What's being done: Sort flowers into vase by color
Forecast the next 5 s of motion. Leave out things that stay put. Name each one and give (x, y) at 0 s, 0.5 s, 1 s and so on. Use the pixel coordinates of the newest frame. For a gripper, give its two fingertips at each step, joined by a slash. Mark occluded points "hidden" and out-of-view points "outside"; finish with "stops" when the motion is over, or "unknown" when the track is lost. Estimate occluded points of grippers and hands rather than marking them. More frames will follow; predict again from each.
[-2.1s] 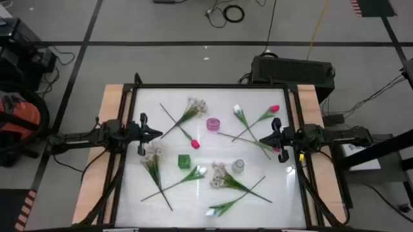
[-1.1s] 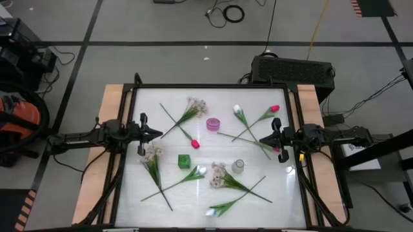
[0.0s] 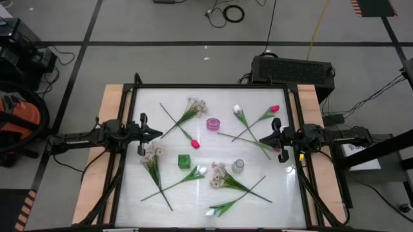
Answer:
robot's left gripper: (163, 134)/(163, 135) (163, 134)/(163, 135) (163, 134)/(163, 135) (163, 134)/(163, 135) (163, 134)/(163, 135) (163, 134)/(162, 135) (162, 132)/(162, 133) (161, 124)/(161, 125) (162, 129)/(162, 130) stops
robot's right gripper: (259, 141)/(259, 141) (259, 141)/(259, 141) (259, 141)/(259, 141) (259, 140)/(259, 140) (267, 127)/(267, 127) (260, 106)/(260, 106) (244, 125)/(244, 124) (250, 138)/(251, 135) (249, 142)/(252, 137) (250, 143)/(252, 138) (252, 142)/(252, 142)

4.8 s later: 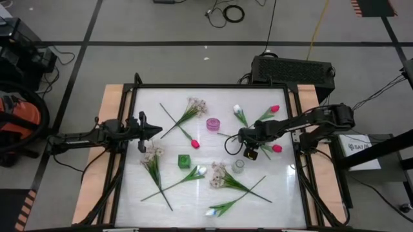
red tulip: (255, 142) (250, 143) (234, 140) (232, 141) (234, 142) (235, 143) (236, 143) (232, 141) (211, 130) (203, 107) (208, 103)
robot's left gripper: (162, 129)/(162, 130) (161, 127)/(161, 128) (176, 128)/(175, 136) (202, 134)/(201, 143) (205, 131)/(204, 140) (206, 129)/(205, 134) (205, 130)/(204, 134) (201, 133)/(200, 133) (174, 127)/(174, 127) (163, 115)/(163, 116) (176, 118)/(176, 119)
robot's right gripper: (251, 142)/(251, 142) (246, 142)/(246, 142) (230, 140)/(230, 140) (229, 142)/(229, 142) (231, 143)/(231, 143) (231, 144)/(232, 144) (232, 145)/(232, 145) (230, 144)/(230, 141) (237, 137)/(240, 127) (233, 137)/(235, 128) (215, 131)/(217, 122)

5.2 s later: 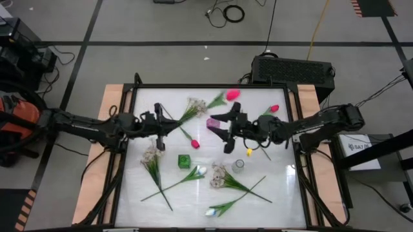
red tulip: (213, 106) (220, 110) (222, 112) (221, 113) (223, 117) (225, 115) (227, 115) (226, 111) (225, 107) (225, 104) (225, 102)
robot's left gripper: (182, 122)/(182, 123) (187, 126)/(187, 126) (189, 128)/(189, 128) (189, 127)/(189, 128) (189, 126)/(189, 128) (189, 122)/(190, 132) (187, 122)/(189, 134) (186, 122)/(187, 133) (185, 125)/(187, 136) stops
robot's right gripper: (207, 126)/(210, 116) (199, 125)/(201, 115) (200, 125)/(202, 115) (200, 124)/(201, 119) (200, 122)/(200, 122) (207, 122)/(207, 122) (211, 124)/(211, 124) (214, 117)/(214, 117) (217, 113)/(217, 113) (219, 108)/(219, 108) (218, 109)/(218, 109)

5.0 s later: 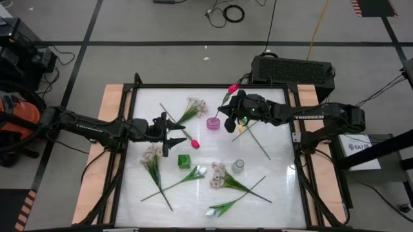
red tulip: (225, 102) (227, 105) (230, 107) stops
red tulip: (260, 120) (260, 120) (260, 120) (260, 120) (260, 120) (260, 120) (260, 120) (260, 120) (258, 119) (255, 117) (254, 114)
robot's right gripper: (218, 109)/(218, 109) (218, 110)/(218, 110) (221, 116)/(224, 110) (229, 122)/(234, 112) (239, 125)/(245, 116) (251, 126)/(260, 119) (252, 125)/(261, 124) (252, 122)/(259, 122) (251, 122)/(258, 122) (254, 121)/(257, 121) (253, 115)/(253, 115)

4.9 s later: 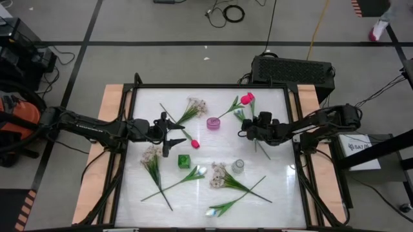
red tulip: (253, 116) (258, 106) (260, 107) (247, 115) (227, 123) (208, 132) (203, 132) (201, 130) (199, 128) (196, 115) (193, 102)
robot's left gripper: (185, 127)/(186, 139) (185, 128)/(186, 139) (186, 126)/(187, 137) (198, 126)/(198, 138) (210, 131)/(208, 145) (210, 136)/(207, 149) (212, 135)/(210, 146) (211, 141)/(211, 142) (209, 138)/(209, 138) (202, 121)/(202, 121) (200, 111)/(200, 111)
robot's right gripper: (253, 117)/(253, 117) (260, 106)/(260, 106) (262, 111)/(262, 111) (250, 122)/(250, 122) (221, 134)/(221, 134) (209, 138)/(209, 138) (205, 136)/(205, 136) (205, 135)/(205, 135) (206, 139)/(210, 130) (221, 142)/(227, 131) (227, 144)/(232, 134)

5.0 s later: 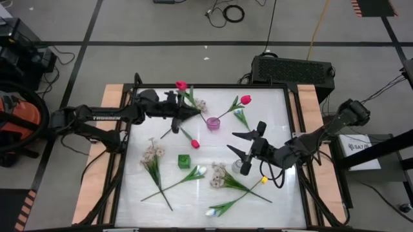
red tulip: (193, 102) (197, 98) (199, 97) (201, 98) (202, 100) (201, 104) (197, 107) stops
robot's left gripper: (200, 111)/(200, 111) (204, 106)/(204, 106) (203, 103)/(203, 103) (206, 103)/(206, 103) (207, 105)/(207, 108) (196, 111)/(197, 118) (176, 119)/(178, 127) (171, 120)/(173, 126) (171, 124)/(172, 129) (173, 115)/(174, 120) (181, 125)/(180, 130)

